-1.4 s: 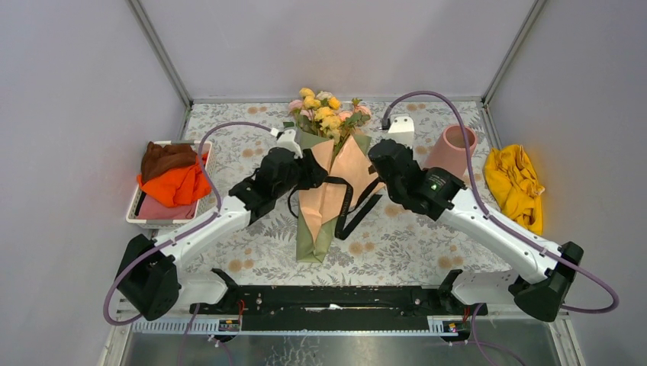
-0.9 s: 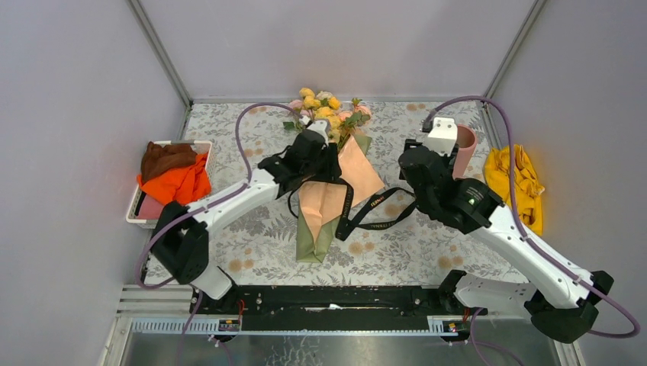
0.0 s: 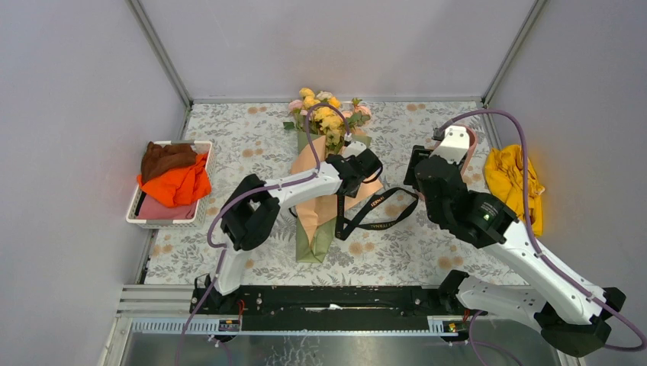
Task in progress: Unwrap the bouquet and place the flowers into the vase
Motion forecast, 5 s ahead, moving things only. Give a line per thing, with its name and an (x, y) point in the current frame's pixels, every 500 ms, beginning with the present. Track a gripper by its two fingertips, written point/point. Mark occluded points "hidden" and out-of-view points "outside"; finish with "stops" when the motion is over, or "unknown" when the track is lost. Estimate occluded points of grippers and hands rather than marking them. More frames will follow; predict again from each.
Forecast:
black ribbon: (358, 208) (346, 206) (334, 204) (322, 202) (312, 211) (305, 216) stops
robot's left gripper: (322, 182)/(340, 187) (323, 180)/(323, 180) (301, 153)/(301, 153) (224, 139)/(224, 139) (193, 160)/(206, 148) (244, 150)/(259, 144) (249, 146)/(264, 142) (259, 145)/(274, 142) (276, 149)/(291, 147) (290, 154)/(304, 153) (313, 156)/(327, 157)
robot's right gripper: (413, 161)/(436, 164) (416, 161)/(438, 164) (403, 164)/(422, 165) (373, 174)/(392, 171) (347, 186)/(367, 181) (320, 189)/(338, 183) (309, 193)/(325, 187) (334, 197)/(352, 190) (349, 207)/(371, 203) (354, 222)/(375, 226) (357, 208)/(377, 214)

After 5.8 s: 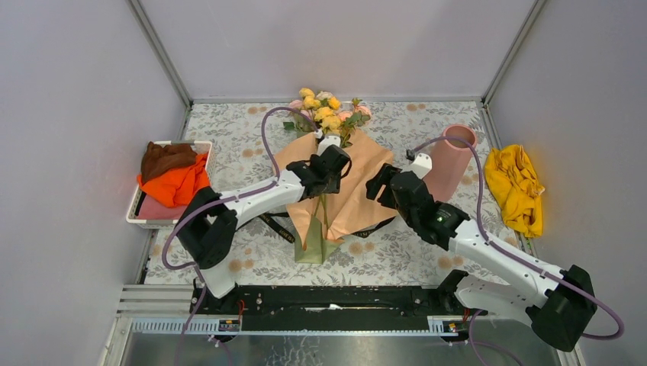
peach and green wrapping paper: (332, 191) (328, 194) (324, 196) (321, 199) (321, 200) (321, 200) (321, 202) (321, 210) stops
robot's left gripper: (320, 181)/(331, 182) (279, 194)/(291, 192) (273, 207)/(283, 204) (275, 202)/(284, 198) (282, 199)/(288, 196) (309, 222)/(312, 222) (327, 275)/(330, 276) (341, 237)/(345, 239) (303, 200)/(314, 200) (293, 155)/(310, 149) (284, 149)/(293, 142)
robot's right gripper: (368, 183)/(388, 188) (353, 170)/(375, 172) (321, 184)/(339, 182) (346, 224)/(364, 220) (363, 234)/(382, 230) (341, 202)/(360, 198) (327, 215)/(343, 211) (326, 274)/(339, 267) (324, 283)/(338, 275) (329, 207)/(345, 203) (328, 179)/(336, 178)

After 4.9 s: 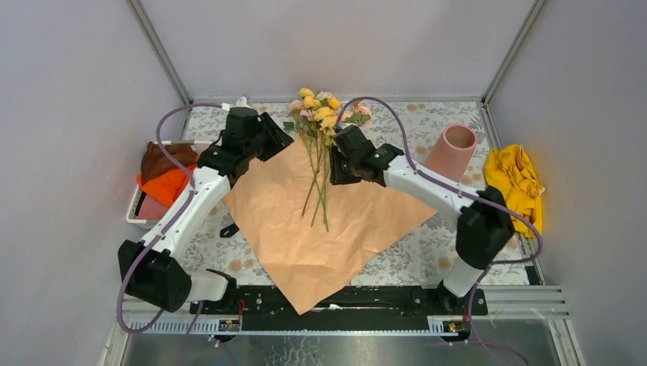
yellow flower stem: (322, 142) (322, 142) (322, 142) (319, 139) (309, 132) (304, 132) (302, 136) (300, 140) (305, 141) (312, 140) (324, 130)
robot's left gripper: (282, 145)/(291, 138) (286, 159)/(295, 153) (272, 155)/(283, 149) (264, 160)/(275, 154) (270, 168)/(281, 162) (296, 172)/(304, 166) (311, 177)/(317, 170) (309, 182)/(315, 176) (327, 176)/(327, 176) (326, 182)/(326, 182) (338, 183)/(338, 183)
robot's right gripper: (332, 180)/(340, 179) (309, 180)/(319, 179) (303, 200)/(313, 198) (309, 196)/(310, 196) (318, 192)/(318, 192) (315, 174)/(315, 174) (319, 189)/(319, 189) (320, 191)/(320, 191) (324, 196)/(324, 196) (322, 185)/(335, 183) (326, 153)/(346, 154)

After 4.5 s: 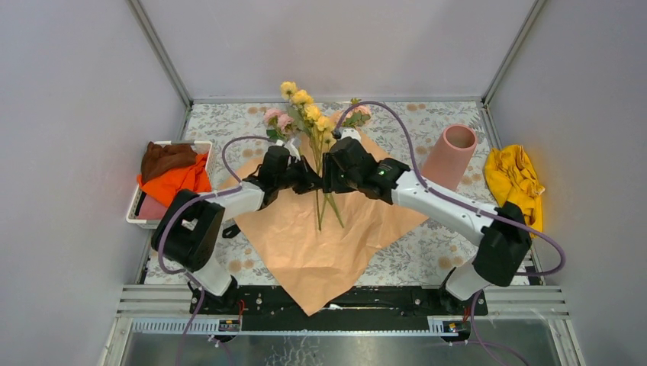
yellow flower stem: (312, 140) (325, 130) (335, 124) (338, 126) (340, 123) (360, 101) (440, 66) (499, 48) (519, 46) (516, 50) (508, 56)
robot's left gripper: (326, 182)/(326, 182) (338, 183)/(338, 183) (337, 189)/(337, 189) (338, 192)/(338, 192) (334, 191)/(339, 192) (324, 189)/(339, 193) (320, 187)/(336, 191) (318, 187)/(334, 190) stops
robot's right gripper: (322, 184)/(335, 183) (326, 153)/(346, 154) (323, 136)/(344, 137) (333, 129)/(334, 129) (334, 128)/(336, 128) (354, 107)/(356, 107) (433, 56)/(435, 56) (508, 23)/(511, 24) (520, 18)/(524, 19) (514, 17)/(517, 18) (513, 26)/(516, 26)

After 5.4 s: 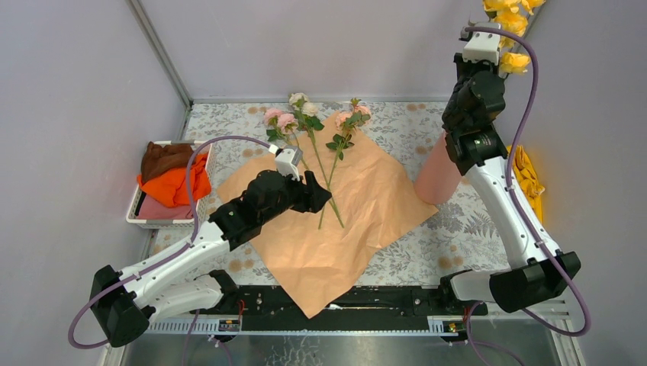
yellow flower stem: (499, 63) (493, 72) (486, 81) (481, 95) (482, 101) (487, 103) (492, 103) stops
robot's left gripper: (315, 190)/(331, 193) (314, 190)/(331, 194) (314, 191)/(331, 194) (315, 191)/(331, 194) (316, 192)/(332, 195) (312, 190)/(330, 193) (289, 185)/(314, 182) (278, 184)/(303, 178) (275, 185)/(300, 180) stops
robot's right gripper: (492, 53)/(495, 53) (489, 75)/(492, 75) (470, 92)/(489, 95) (464, 95)/(501, 101) (476, 82)/(518, 92) (458, 56)/(497, 61) (366, 77)/(387, 76) (327, 128)/(342, 126) (329, 172)/(336, 171) (329, 166)/(334, 166) (333, 174)/(339, 173)

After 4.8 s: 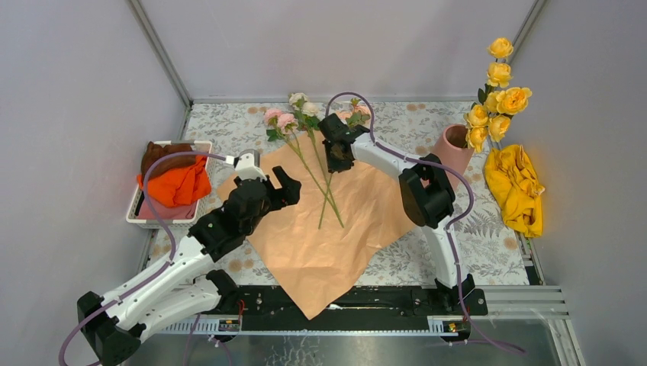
peach flower stem: (343, 151) (342, 151) (340, 152) (334, 151) (340, 151) (335, 153) (325, 158) (322, 161) (322, 164) (323, 169) (328, 174)
robot's left gripper: (274, 188)/(299, 182) (273, 188)/(297, 182) (272, 189)/(296, 184) (273, 190)/(298, 185) (279, 192)/(304, 187) (298, 176)/(317, 170) (315, 174)/(328, 170) (321, 175)/(331, 172) (329, 175)/(329, 175) (329, 179)/(329, 179) (337, 192)/(337, 192)
robot's right gripper: (333, 171)/(339, 171) (332, 175)/(338, 175) (330, 177)/(334, 177) (334, 178)/(334, 178) (342, 175)/(343, 175) (341, 187)/(342, 187) (338, 194)/(339, 194) (331, 202)/(331, 202) (332, 210)/(333, 210) (335, 196)/(346, 191) (324, 156)/(339, 150)

